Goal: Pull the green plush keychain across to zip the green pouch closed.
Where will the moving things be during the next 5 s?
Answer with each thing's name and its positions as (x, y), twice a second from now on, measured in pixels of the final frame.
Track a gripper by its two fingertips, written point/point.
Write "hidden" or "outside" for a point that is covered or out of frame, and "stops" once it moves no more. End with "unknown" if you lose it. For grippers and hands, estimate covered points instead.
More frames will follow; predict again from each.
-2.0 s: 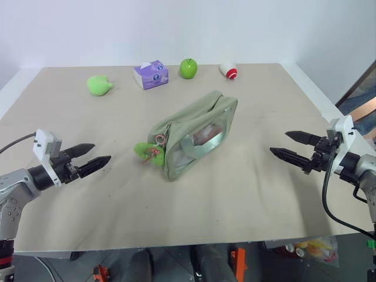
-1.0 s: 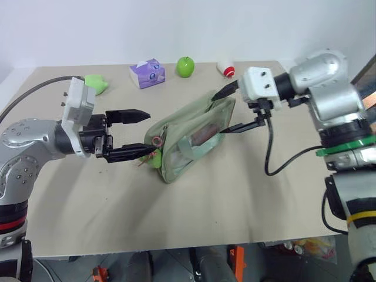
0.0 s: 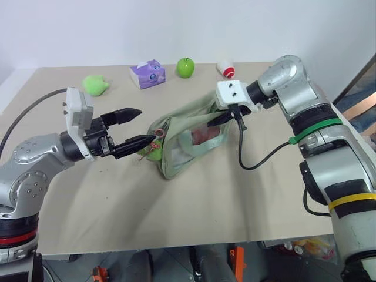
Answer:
green zip pouch: (189, 135) (206, 120) (203, 131) (200, 139) stops
green plush keychain: (150, 150) (150, 103) (147, 118) (145, 130) (145, 130) (145, 130) (145, 130) (142, 130) (142, 130) (144, 128) (148, 118)
left gripper: (142, 112)/(156, 136) (140, 109)/(156, 130) (136, 102)/(151, 122) (133, 96)/(149, 116) (126, 105)/(141, 120) (122, 110)/(136, 124) (142, 126)/(149, 153) (136, 130)/(145, 151) (115, 133)/(129, 142) (132, 127)/(145, 135) (142, 118)/(152, 125)
right gripper: (208, 118)/(207, 125) (217, 111)/(214, 116) (208, 116)/(207, 128) (205, 103)/(210, 122) (257, 117)/(258, 136) (248, 118)/(246, 136) (247, 121)/(243, 140) (247, 130)/(241, 138) stops

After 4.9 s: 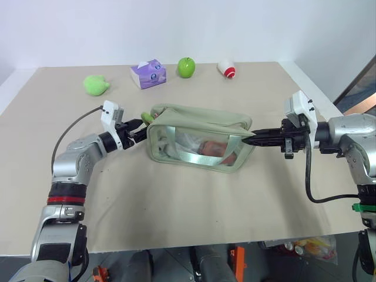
green zip pouch: (200, 138) (200, 138) (199, 139) (200, 140) (202, 139) (204, 138) (202, 137) (196, 136) (191, 137) stops
green plush keychain: (150, 120) (140, 109) (172, 98) (208, 99) (215, 106) (223, 112) (240, 107) (227, 101) (215, 108) (213, 113) (213, 114)
left gripper: (144, 121)/(155, 129) (136, 108)/(142, 112) (173, 88)/(174, 95) (214, 85)/(212, 95) (223, 95)/(220, 103) (231, 105)/(227, 110) (248, 93)/(244, 104) (219, 74)/(218, 97) (175, 70)/(178, 98) (150, 102)/(155, 122) (145, 125)/(150, 136)
right gripper: (247, 133)/(241, 140) (247, 133)/(241, 140) (246, 133)/(241, 140) (248, 134)/(242, 141) (248, 134)/(242, 141) (249, 134)/(243, 141) (247, 133)/(241, 140) (243, 133)/(237, 140) (238, 133)/(233, 140) stops

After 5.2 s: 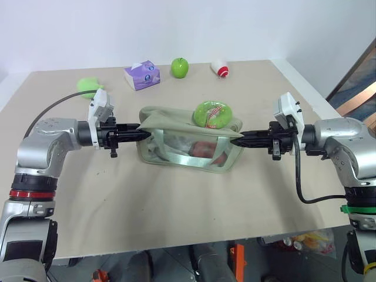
green zip pouch: (189, 139) (194, 142) (206, 143) (212, 144) (214, 145) (214, 143) (213, 144) (212, 145) (210, 147) (213, 146) (215, 148)
green plush keychain: (213, 115) (216, 116) (227, 118) (233, 119) (238, 116) (252, 101) (257, 129) (262, 157) (262, 164) (269, 147) (263, 177)
left gripper: (147, 128)/(151, 135) (153, 133)/(156, 137) (165, 135)/(169, 139) (171, 138)/(175, 142) (172, 139)/(176, 143) (172, 139)/(176, 143) (172, 140)/(176, 144) (172, 140)/(176, 144) (170, 139)/(175, 143) (157, 135)/(167, 144) (114, 125)/(128, 138)
right gripper: (236, 134)/(230, 141) (248, 127)/(242, 136) (276, 109)/(269, 123) (258, 95)/(250, 112) (240, 105)/(237, 120) (256, 96)/(253, 102) (256, 124)/(254, 129) (257, 152)/(254, 157) (260, 160)/(257, 166) (264, 135)/(261, 153) (310, 107)/(297, 124)

